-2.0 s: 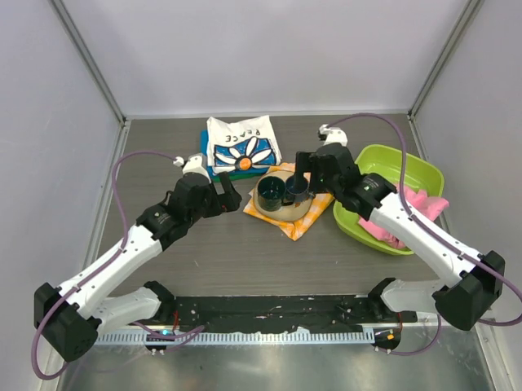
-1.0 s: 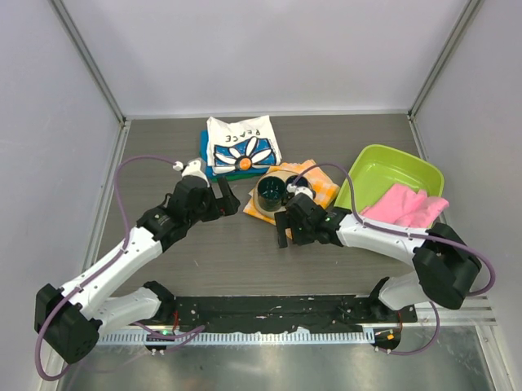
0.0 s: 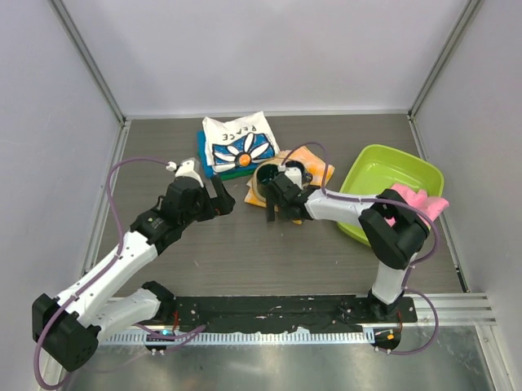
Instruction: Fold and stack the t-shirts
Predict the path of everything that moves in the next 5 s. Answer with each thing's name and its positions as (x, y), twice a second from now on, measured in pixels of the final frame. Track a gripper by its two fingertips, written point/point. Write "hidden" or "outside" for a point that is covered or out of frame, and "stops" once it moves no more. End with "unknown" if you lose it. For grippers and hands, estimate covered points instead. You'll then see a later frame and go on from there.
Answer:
orange checkered cloth: (290, 184) (309, 159) (324, 142) (341, 132) (352, 128) stops
beige plate: (281, 182) (301, 157) (319, 137) (335, 127) (345, 122) stops
dark green mug: (270, 180) (290, 152) (308, 132) (326, 117) (336, 111) stops
dark blue mug: (295, 173) (315, 150) (332, 132) (349, 121) (360, 117) stops
robot's left gripper: (207, 207)/(233, 200) (207, 208)/(233, 202) (206, 208)/(232, 202) (206, 209)/(232, 202) (206, 209)/(232, 202) (208, 208)/(234, 201) (212, 209)/(237, 203) (264, 210)/(287, 208) (319, 204)/(342, 205) (319, 206)/(342, 211) (323, 207)/(335, 209)
robot's right gripper: (275, 216)/(301, 214) (292, 183)/(317, 189) (304, 161)/(327, 170) (319, 144)/(339, 155) (330, 135)/(347, 151) (331, 133)/(349, 149) (317, 115)/(341, 126) (363, 139)/(393, 151) (371, 193)/(402, 204) (374, 200)/(401, 211) (379, 210)/(404, 222)

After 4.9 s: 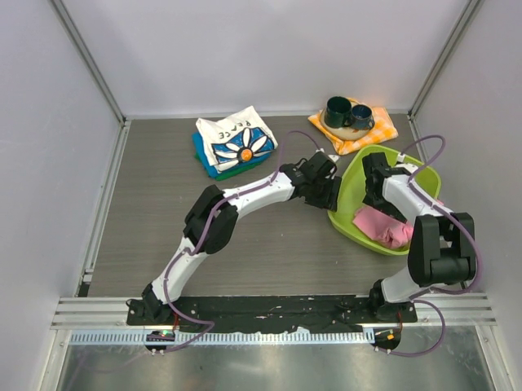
pink t-shirt: (396, 218) (381, 219) (363, 186) (350, 142) (356, 171) (352, 191) (341, 198) (334, 202) (326, 203) (259, 181) (254, 220)
lime green plastic tub: (384, 200) (374, 200) (341, 203) (301, 208) (240, 162) (183, 141) (159, 140) (151, 137) (147, 143) stops
robot's left gripper: (323, 207)/(336, 210) (319, 207)/(325, 208) (289, 209)/(293, 210) (250, 220)/(253, 220) (198, 180)/(202, 179) (140, 170)/(143, 167) (118, 162)/(121, 160) (115, 155)/(120, 151) (108, 164)/(130, 146) (174, 165)/(199, 151) (198, 186)/(225, 179)
robot's right gripper: (379, 208)/(405, 221) (379, 219)/(384, 222) (358, 213)/(359, 214) (362, 142)/(363, 143) (358, 172)/(359, 173) (355, 185)/(356, 186) (349, 192)/(349, 192) (344, 197)/(345, 197) (336, 200)/(337, 200) (264, 175)/(265, 175) (310, 215)/(341, 213)

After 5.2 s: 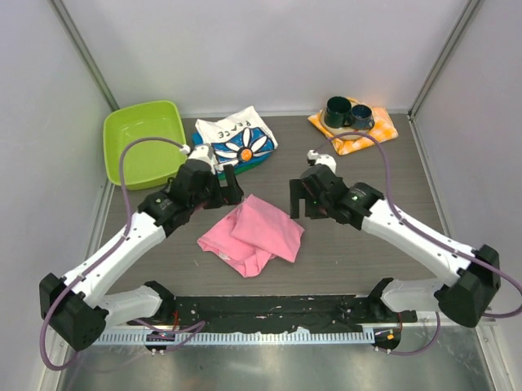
pink t-shirt: (253, 235) (253, 235) (253, 235) (253, 235) (258, 235) (262, 235) (251, 220) (240, 219) (234, 235) (229, 251) (228, 252)
robot's left gripper: (214, 196)/(242, 192) (206, 220)/(235, 215) (186, 223)/(215, 215) (198, 243)/(225, 236) (209, 244)/(226, 240) (220, 241)/(220, 241) (212, 215)/(213, 215) (163, 188)/(164, 188) (159, 216)/(189, 206) (188, 229)/(216, 222) (190, 228)/(218, 221)
robot's right gripper: (292, 210)/(322, 208) (247, 237)/(269, 228) (242, 237)/(252, 232) (255, 231)/(255, 231) (260, 231)/(260, 231) (264, 231)/(264, 231) (275, 209)/(275, 208) (362, 171)/(362, 171) (335, 198)/(368, 201) (295, 237)/(321, 231) (310, 252)/(319, 251)

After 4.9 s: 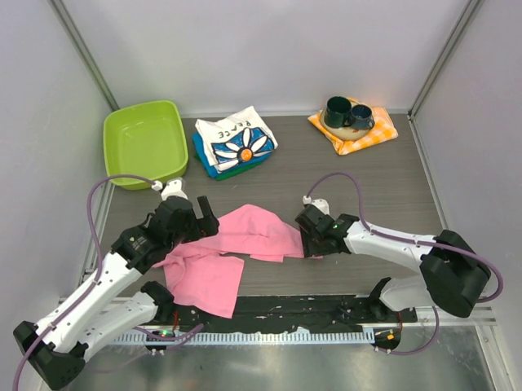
pink t-shirt: (228, 253) (229, 251) (298, 233) (299, 238) (299, 240) (299, 240) (299, 241) (297, 242) (293, 230) (282, 197) (283, 182)
robot's left gripper: (190, 228)/(218, 222) (188, 227)/(217, 221) (191, 227)/(220, 222) (224, 225)/(247, 222) (232, 207)/(255, 205) (251, 195)/(272, 194) (247, 201)/(268, 201) (237, 210)/(259, 211) (245, 219)/(246, 219) (233, 165)/(234, 165) (197, 171)/(207, 171)
robot's right gripper: (308, 252)/(321, 250) (316, 238)/(317, 238) (372, 173)/(372, 173) (367, 186)/(368, 186) (367, 190)/(368, 190) (367, 191)/(367, 192) (366, 192)/(366, 192) (365, 192)/(366, 192) (366, 193)/(366, 193) (368, 158)/(368, 158) (393, 152)/(394, 153)

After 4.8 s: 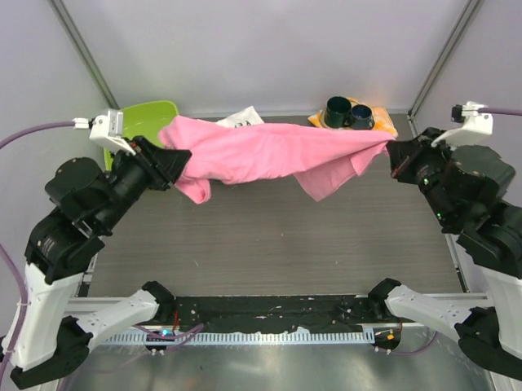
pink t-shirt: (273, 154) (300, 230) (299, 232) (299, 233) (299, 233) (299, 234) (300, 231) (297, 225) (288, 226) (283, 227) (283, 227)
robot's left gripper: (189, 150)/(195, 150) (202, 173)/(217, 169) (217, 215)/(242, 209) (231, 267)/(252, 265) (237, 271)/(258, 271) (252, 281)/(267, 282) (257, 284)/(258, 284) (236, 202)/(237, 202) (196, 226)/(196, 226) (193, 230)/(193, 230) (192, 231)/(193, 231)
robot's right gripper: (389, 142)/(390, 142) (361, 159)/(378, 161) (352, 171)/(387, 177) (350, 179)/(385, 184) (348, 183)/(382, 188) (348, 185)/(382, 190) (350, 187)/(384, 192) (339, 197)/(371, 199) (333, 200)/(364, 202) (316, 196)/(341, 196) (299, 200)/(313, 199)

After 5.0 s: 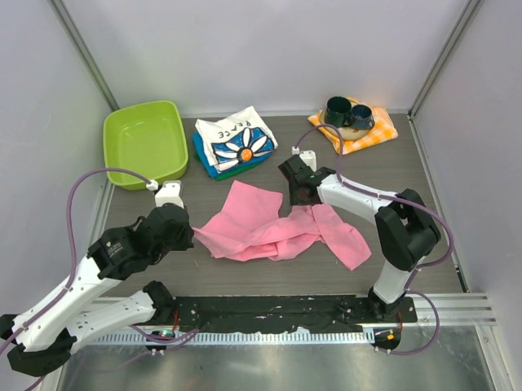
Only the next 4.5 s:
pink t-shirt: (283, 227) (283, 227) (283, 227) (283, 223) (272, 202) (297, 187) (285, 217) (285, 228) (282, 227) (276, 213)
robot's left gripper: (192, 231)/(193, 231) (194, 231)/(194, 231) (194, 231)/(195, 231) (188, 222)/(189, 222) (149, 167)/(150, 166) (90, 164)/(91, 164) (82, 126)/(82, 127) (205, 137)/(206, 138) (197, 150)/(198, 149) (202, 107)/(203, 107)
robot's right gripper: (299, 200)/(312, 199) (302, 206)/(311, 206) (308, 208)/(308, 208) (320, 174)/(320, 174) (377, 126)/(377, 126) (520, 118)/(520, 118) (504, 101)/(504, 101) (407, 118)/(407, 118) (380, 135)/(380, 135) (382, 125)/(382, 125)

